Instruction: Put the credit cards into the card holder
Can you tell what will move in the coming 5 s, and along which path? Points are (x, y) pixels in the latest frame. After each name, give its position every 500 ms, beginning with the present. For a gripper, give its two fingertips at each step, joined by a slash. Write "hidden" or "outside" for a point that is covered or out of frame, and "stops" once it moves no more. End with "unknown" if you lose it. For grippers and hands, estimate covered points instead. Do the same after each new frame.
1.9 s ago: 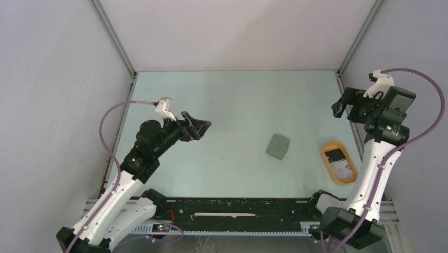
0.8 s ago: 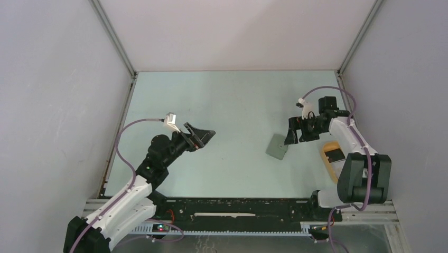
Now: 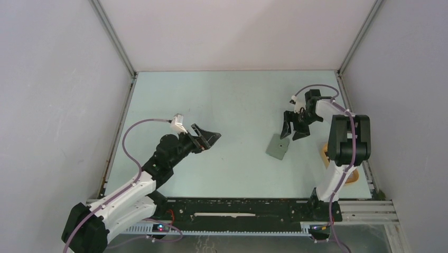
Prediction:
green card holder: (278, 146) (267, 148) (251, 145) (240, 149) (238, 153) (238, 151) (240, 148) (240, 145) (239, 145) (239, 144) (242, 139)
robot's left gripper: (209, 138)/(219, 134) (210, 139)/(221, 135) (216, 141)/(227, 140) (221, 140)/(231, 147) (230, 149)/(236, 155) (237, 150)/(237, 150) (236, 146)/(237, 146) (237, 145)/(237, 145) (237, 146)/(237, 146) (237, 142)/(237, 142) (240, 139)/(240, 139)
robot's right gripper: (281, 138)/(292, 139) (277, 141)/(277, 141) (255, 138)/(255, 138) (243, 141)/(243, 141) (240, 144)/(240, 144) (244, 139)/(242, 134) (249, 147)/(247, 136) (242, 150)/(241, 140) (241, 147)/(241, 145) (246, 140)/(246, 140) (255, 141)/(258, 135)

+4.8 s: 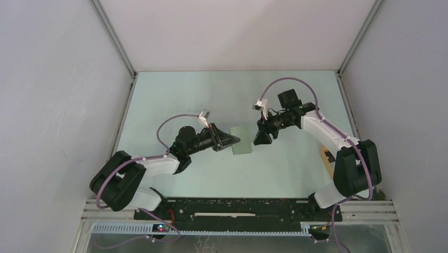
green card holder: (241, 140) (244, 138) (244, 138) (242, 143) (239, 148) stops
robot's left gripper: (239, 140)/(239, 140) (242, 138)/(242, 138) (242, 137)/(242, 137) (211, 132)/(216, 131) (208, 140)/(214, 138) (220, 147)/(226, 145) (227, 146)/(233, 144) (242, 144)/(244, 144) (247, 151)/(250, 150) (247, 146)/(252, 145) (235, 140)/(244, 137)
robot's right gripper: (255, 143)/(257, 137) (252, 141)/(253, 137) (252, 139)/(252, 139) (253, 141)/(253, 141) (249, 149)/(249, 149) (253, 150)/(253, 150) (256, 151)/(260, 150) (262, 142)/(268, 139) (252, 144)/(253, 144) (248, 155)/(248, 155) (253, 153)/(253, 153)

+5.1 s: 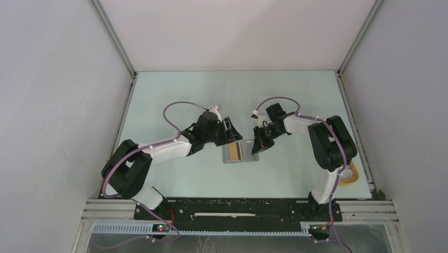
green card holder: (241, 151) (241, 151) (241, 151) (241, 151) (241, 151) (244, 151) (248, 151) (253, 150) stops
robot's left gripper: (233, 141)/(242, 138) (226, 153)/(236, 150) (227, 153)/(236, 150) (228, 150)/(237, 147) (228, 150)/(237, 147) (230, 153)/(238, 151) (240, 151)/(247, 148) (254, 144)/(260, 141) (245, 143)/(253, 140) (241, 148)/(251, 145) (237, 153)/(248, 149)
robot's right gripper: (253, 153)/(253, 153) (252, 153)/(252, 153) (251, 153)/(251, 153) (251, 153)/(251, 153) (251, 153)/(251, 153) (251, 153)/(251, 153) (252, 151)/(253, 151) (260, 142)/(262, 142) (258, 146)/(258, 146) stops

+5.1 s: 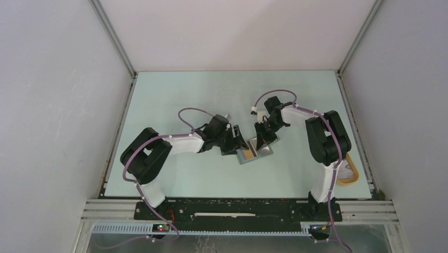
robot's left gripper: (238, 153)/(248, 149) (244, 151)/(253, 147) (251, 147)/(258, 143) (254, 144)/(261, 140) (248, 144)/(256, 141) (249, 145)/(256, 142) (246, 148)/(253, 146) (243, 145)/(250, 143) (231, 119)/(241, 121) (204, 121)/(220, 121) (212, 129)/(224, 128)
robot's right gripper: (258, 149)/(258, 149) (258, 150)/(258, 150) (259, 146)/(260, 146) (268, 139)/(270, 139) (265, 137)/(267, 137) (258, 148)/(260, 148) (260, 145)/(262, 145) (271, 132)/(272, 132) (315, 126)/(324, 122) (319, 144)/(334, 145) (330, 155)/(341, 157)

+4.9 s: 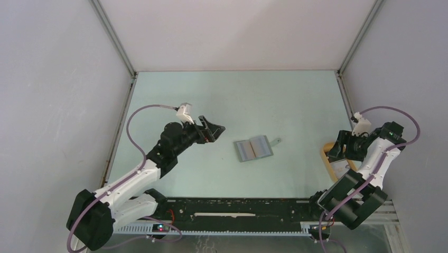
orange oval tray: (339, 163) (339, 163) (339, 163) (339, 163) (337, 163) (319, 156) (308, 149) stops
black card: (335, 155) (335, 155) (335, 155) (335, 155) (333, 156) (312, 150) hidden (295, 147) stops
white printed credit card: (342, 168) (342, 168) (342, 168) (342, 168) (340, 168) (324, 158) (314, 151) (311, 148) hidden (311, 150) (311, 150)
robot's left gripper: (211, 128)/(224, 127) (216, 134)/(228, 132) (220, 137)/(232, 133) (221, 137)/(232, 134) (221, 137)/(232, 134) (220, 136)/(231, 133) (216, 134)/(228, 132) (214, 138)/(226, 135) (216, 137)/(227, 135) (216, 137)/(227, 134) (220, 139)/(231, 137)
robot's right gripper: (329, 154)/(341, 156) (332, 162)/(344, 160) (327, 157)/(337, 156) (319, 154)/(329, 152) (320, 156)/(320, 156) (302, 154)/(302, 154) (294, 156)/(294, 156) (294, 158)/(294, 158) (302, 159)/(302, 152) (298, 147)/(304, 145) (296, 146)/(303, 147)

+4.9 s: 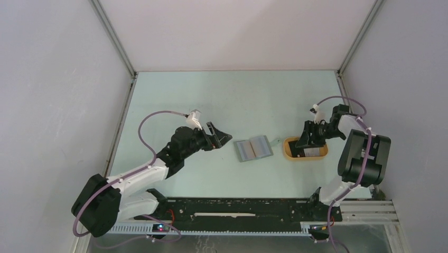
white printed credit card: (311, 150) (311, 150) (309, 150) (307, 150) (307, 150) (306, 149) (306, 149) (305, 149) (305, 148) (304, 146) (302, 134)
robot's right gripper: (296, 146)/(303, 147) (294, 144)/(301, 145) (292, 144)/(297, 145) (289, 143)/(292, 144) (286, 146)/(289, 147) (286, 148)/(289, 149) (290, 147)/(292, 148) (293, 146)/(295, 147) (296, 147)/(296, 147) (305, 145)/(305, 145) (307, 132)/(307, 132)

